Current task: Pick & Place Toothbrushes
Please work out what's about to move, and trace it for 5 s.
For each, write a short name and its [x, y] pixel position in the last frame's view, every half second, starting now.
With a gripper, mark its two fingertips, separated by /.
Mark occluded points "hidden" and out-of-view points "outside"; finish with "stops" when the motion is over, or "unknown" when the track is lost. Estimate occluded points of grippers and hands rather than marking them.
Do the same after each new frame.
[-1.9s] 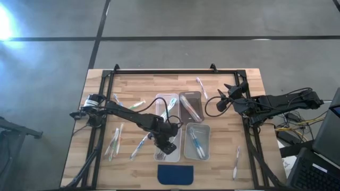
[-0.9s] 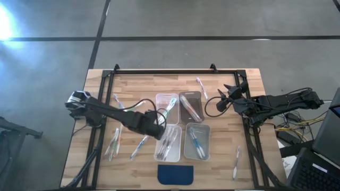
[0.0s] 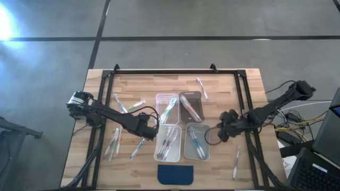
robot's left gripper: [139, 124]/[142, 127] [143, 126]/[146, 128] [146, 126]/[149, 129] [146, 127]/[149, 130] [149, 137]/[152, 140] [152, 137]/[155, 140] [155, 135]/[157, 138] [154, 135]/[157, 138] [154, 134]/[156, 137] [140, 129]/[143, 132] [136, 117]/[139, 120]
robot's right gripper: [217, 126]/[217, 126] [211, 138]/[211, 138] [207, 135]/[207, 135] [207, 133]/[207, 133] [209, 145]/[209, 145] [206, 146]/[206, 146] [204, 144]/[204, 144] [206, 140]/[206, 140] [206, 140]/[206, 140] [215, 134]/[215, 134] [218, 130]/[218, 130]

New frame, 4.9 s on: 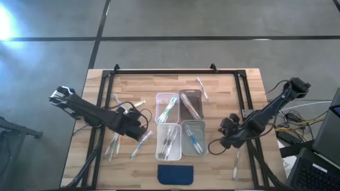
blue wrapped toothbrush: [141, 145] [141, 145] [141, 145] [141, 145] [141, 145] [142, 144] [141, 139] [149, 126] [163, 125] [169, 128] [169, 129]
robot's left gripper: [136, 119]/[139, 121] [136, 116]/[139, 118] [138, 135]/[141, 138] [139, 141]/[142, 144] [141, 140]/[144, 143] [142, 140]/[143, 142] [137, 135]/[137, 136] [149, 118]/[149, 119] [170, 130]/[170, 131] stops
robot's right gripper: [218, 131]/[218, 131] [215, 127]/[215, 127] [214, 126]/[214, 126] [214, 126]/[214, 126] [214, 126]/[214, 126] [214, 126]/[214, 126] [214, 126]/[214, 126] [214, 125]/[214, 125] [205, 128]/[205, 128] [193, 134]/[193, 134] [182, 136]/[183, 131]

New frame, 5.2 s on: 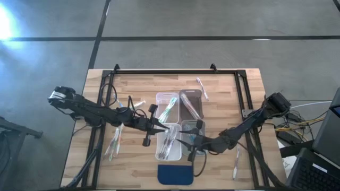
blue wrapped toothbrush: [168, 131] [167, 131] [167, 131] [167, 131] [167, 130] [170, 129] [181, 128] [191, 121] [193, 126] [192, 132] [191, 132]
robot's left gripper: [169, 129]/[169, 130] [169, 130]/[169, 131] [169, 130]/[169, 131] [169, 130]/[169, 131] [169, 129]/[169, 132] [170, 125]/[168, 133] [162, 114]/[163, 122] stops
robot's right gripper: [177, 138]/[179, 131] [170, 134]/[173, 126] [167, 131]/[169, 124] [167, 129]/[168, 128] [168, 128]/[168, 128] [170, 128]/[170, 128] [180, 130]/[180, 129] [198, 121]/[199, 121] [200, 139]/[200, 139] [197, 144]/[198, 144] [198, 142]/[198, 142]

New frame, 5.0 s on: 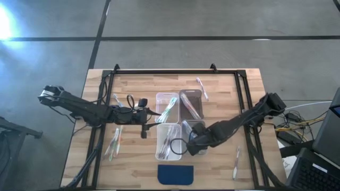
robot's left gripper: [161, 115]/[161, 122] [161, 115]/[161, 122] [161, 115]/[161, 122] [161, 115]/[161, 122] [161, 115]/[161, 122] [161, 115]/[161, 122] [162, 114]/[162, 121] [159, 117]/[160, 124] [140, 121]/[143, 126] [130, 126]/[133, 128] [122, 127]/[125, 129]
robot's right gripper: [198, 142]/[198, 142] [198, 142]/[199, 142] [198, 144]/[198, 143] [198, 144]/[198, 143] [195, 146]/[199, 143] [199, 141]/[204, 137] [211, 116]/[214, 114] [216, 106]/[217, 105] [216, 102]/[217, 101] [216, 100]/[218, 98] [216, 100]/[219, 97]

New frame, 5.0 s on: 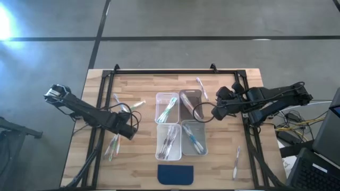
orange wrapped toothbrush: [120, 140] [120, 140] [120, 140] [120, 140] [120, 140] [121, 140] [122, 140] [124, 139] [131, 134] hidden [170, 117]
robot's left gripper: [122, 127]/[125, 129] [120, 126]/[123, 128] [120, 128]/[125, 132] [120, 128]/[124, 132] [120, 129]/[124, 132] [122, 130]/[126, 133] [125, 132]/[128, 134] [127, 133]/[128, 133] [137, 129]/[137, 129] [153, 110]/[153, 110] [172, 115]/[172, 116]
robot's right gripper: [216, 100]/[219, 97] [216, 100]/[219, 96] [216, 99]/[219, 97] [217, 99]/[218, 97] [216, 100]/[219, 96] [216, 100]/[219, 96] [216, 99]/[218, 97] [217, 99]/[218, 98] [217, 99]/[218, 98] [217, 101]/[218, 98] [202, 118]/[204, 114]

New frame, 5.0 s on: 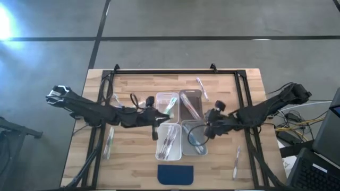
orange wrapped toothbrush: [170, 117] [165, 123] [164, 126] [164, 128] [165, 129] [169, 128] [174, 126] [185, 114] [192, 97] stops
robot's left gripper: [172, 115]/[172, 116] [169, 122]/[169, 123] [169, 126]/[169, 126] [168, 129]/[168, 129] [168, 129]/[168, 130] [168, 129]/[168, 131] [170, 125]/[168, 134] [165, 105]/[168, 114] stops
robot's right gripper: [202, 118]/[204, 114] [191, 124]/[192, 117] [181, 130]/[182, 123] [169, 133]/[170, 126] [167, 132]/[168, 128] [168, 131]/[168, 129] [171, 130]/[172, 128] [186, 117]/[186, 116] [194, 104]/[195, 102] [196, 102]/[197, 101] [197, 101]/[198, 100]

